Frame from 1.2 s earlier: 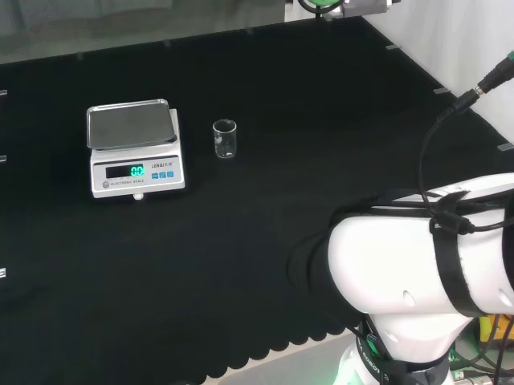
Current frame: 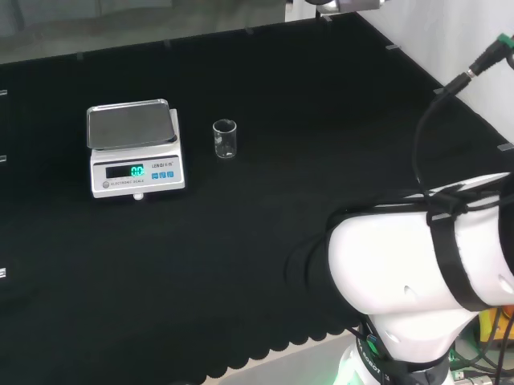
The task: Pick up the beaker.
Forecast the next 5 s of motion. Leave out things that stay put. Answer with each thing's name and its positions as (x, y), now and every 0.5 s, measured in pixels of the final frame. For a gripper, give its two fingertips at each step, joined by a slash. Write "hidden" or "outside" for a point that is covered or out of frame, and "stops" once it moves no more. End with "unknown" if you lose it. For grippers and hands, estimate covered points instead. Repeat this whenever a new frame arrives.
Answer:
white and black robot gripper: outside outside outside (212, 34)/(295, 33) (200, 60)/(281, 59) (193, 83)/(271, 81) (191, 95)/(267, 93) (189, 107)/(263, 106) (195, 118)/(266, 116) (200, 128)/(268, 125) (199, 136)/(265, 133)

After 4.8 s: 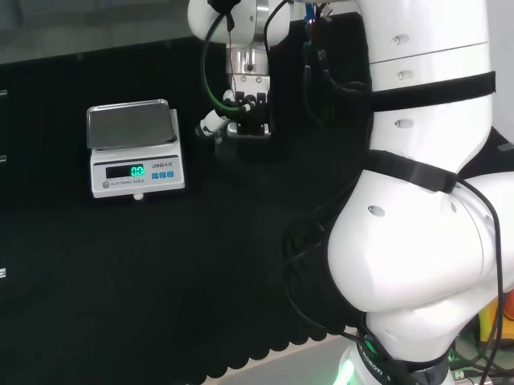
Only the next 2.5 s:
white and black robot gripper: (199, 133)/(266, 131) (199, 140)/(263, 136) (206, 146)/(253, 143) (211, 147)/(246, 143) (208, 146)/(243, 141) (206, 145)/(240, 139)

